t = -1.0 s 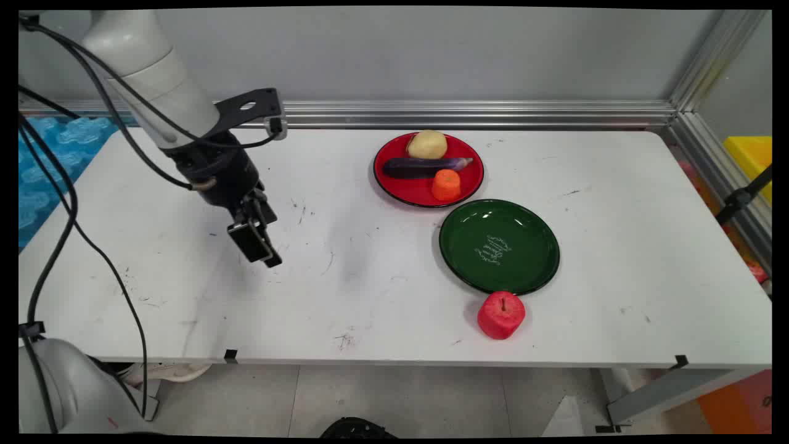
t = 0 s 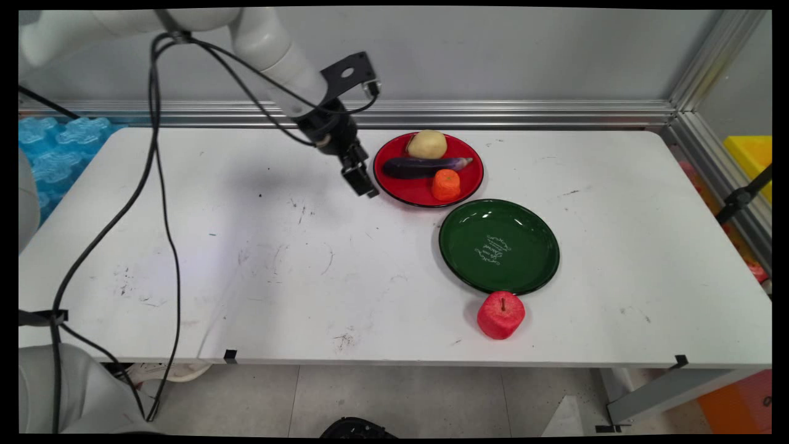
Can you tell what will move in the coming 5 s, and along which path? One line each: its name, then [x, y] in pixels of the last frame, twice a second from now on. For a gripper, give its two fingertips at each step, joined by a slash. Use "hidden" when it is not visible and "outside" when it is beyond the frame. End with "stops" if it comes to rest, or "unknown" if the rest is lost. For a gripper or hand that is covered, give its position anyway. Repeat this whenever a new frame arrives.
purple eggplant: [423, 168] [423, 168] [423, 168] [423, 168] [423, 168] [423, 167] [422, 166] [419, 171] [415, 177] [404, 187] [378, 209]
black robot gripper: [369, 197]/[378, 192] [380, 178]/[388, 172] [390, 168]/[398, 159] [398, 173]/[405, 159] [406, 178]/[412, 159] [406, 177]/[413, 161] [405, 177]/[410, 165] [401, 181]/[407, 169] [397, 185]/[404, 173] [386, 194]/[394, 183] [360, 214]/[369, 202]

